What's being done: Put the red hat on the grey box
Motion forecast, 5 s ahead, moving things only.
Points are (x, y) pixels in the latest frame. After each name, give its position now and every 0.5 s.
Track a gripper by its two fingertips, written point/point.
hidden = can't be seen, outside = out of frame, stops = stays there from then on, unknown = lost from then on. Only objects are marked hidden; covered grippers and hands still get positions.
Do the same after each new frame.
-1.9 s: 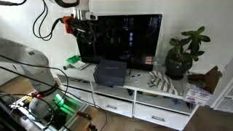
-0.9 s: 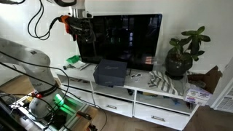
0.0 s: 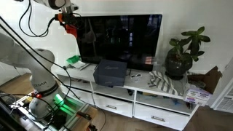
red hat: (72, 27) (72, 27) (72, 27) (72, 27) (72, 27) (72, 27) (72, 27) (72, 27) (70, 27) (63, 22) (52, 22)
gripper: (77, 31)/(67, 30) (78, 31)/(68, 30) (78, 32)/(67, 31) (76, 32)/(67, 31) (80, 30)/(71, 30) (80, 28)/(71, 27) (79, 27)/(73, 27) (78, 28)/(76, 28) (76, 26)/(76, 26) (69, 22)/(69, 22) (58, 21)/(58, 21)

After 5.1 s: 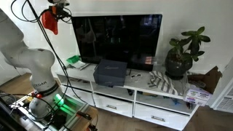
red hat: (50, 22) (63, 27) (75, 34) (89, 45) (93, 51) (93, 51) (95, 52) (97, 53) (102, 55) (105, 57) (107, 59)
gripper: (58, 21)/(58, 21) (62, 25)/(62, 25) (72, 33)/(71, 33) (82, 43)/(82, 43) (88, 51)/(87, 51) (87, 51)/(87, 50) (90, 50)/(90, 50) (95, 51)/(95, 51) (101, 55)/(101, 55) (105, 59)/(105, 59) (108, 62)/(107, 62)

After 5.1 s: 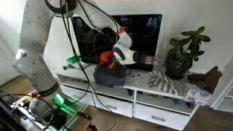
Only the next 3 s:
red hat: (107, 59) (108, 61) (106, 62) (106, 64) (108, 66) stops
gripper: (108, 62)/(108, 62) (111, 66)/(111, 66) (108, 68)/(108, 67) (111, 69)/(111, 69) (119, 70)/(115, 66) (120, 63)/(113, 59) (112, 55)/(103, 53)

